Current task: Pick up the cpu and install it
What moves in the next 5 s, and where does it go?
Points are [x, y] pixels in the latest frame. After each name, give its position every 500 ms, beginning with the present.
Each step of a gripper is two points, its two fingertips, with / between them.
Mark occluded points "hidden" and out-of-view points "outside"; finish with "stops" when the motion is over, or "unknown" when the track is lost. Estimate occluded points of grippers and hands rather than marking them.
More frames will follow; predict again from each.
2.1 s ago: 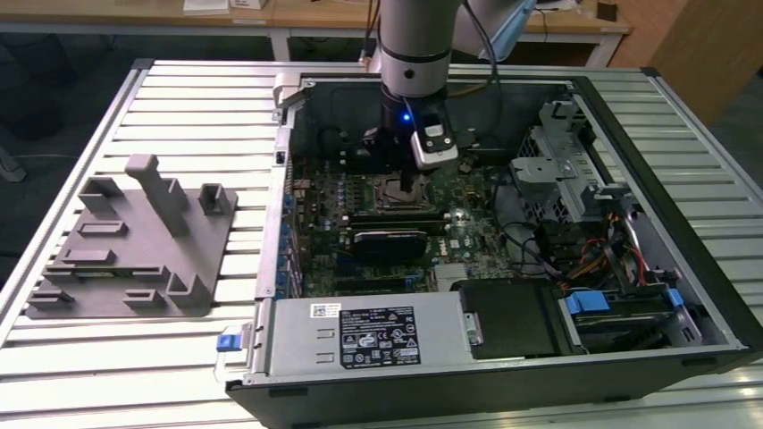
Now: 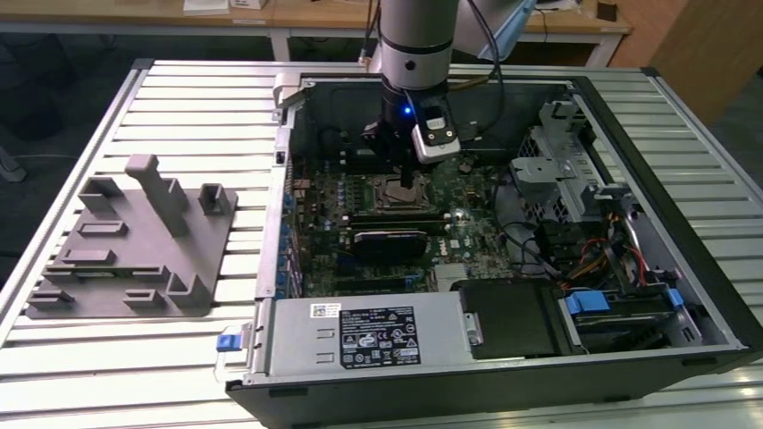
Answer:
gripper: [406, 183]/[406, 183] [406, 181]/[406, 181] [407, 181]/[406, 181] [407, 181]/[406, 181] [407, 184]/[407, 184] [408, 188]/[407, 187] [408, 192]/[408, 192] [409, 195]/[408, 195] [409, 196]/[408, 196] stops

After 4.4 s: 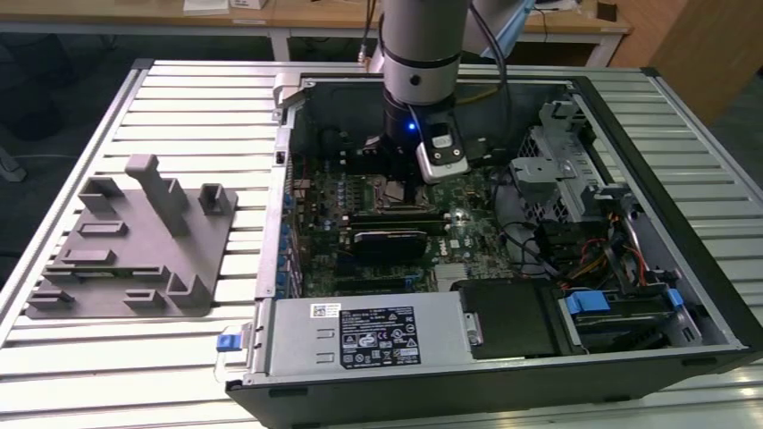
gripper: [409, 199]/[409, 198] [409, 201]/[409, 201] [408, 202]/[408, 202] [404, 203]/[404, 203] [400, 204]/[400, 204] [395, 205]/[395, 205] [388, 207]/[387, 207] stops

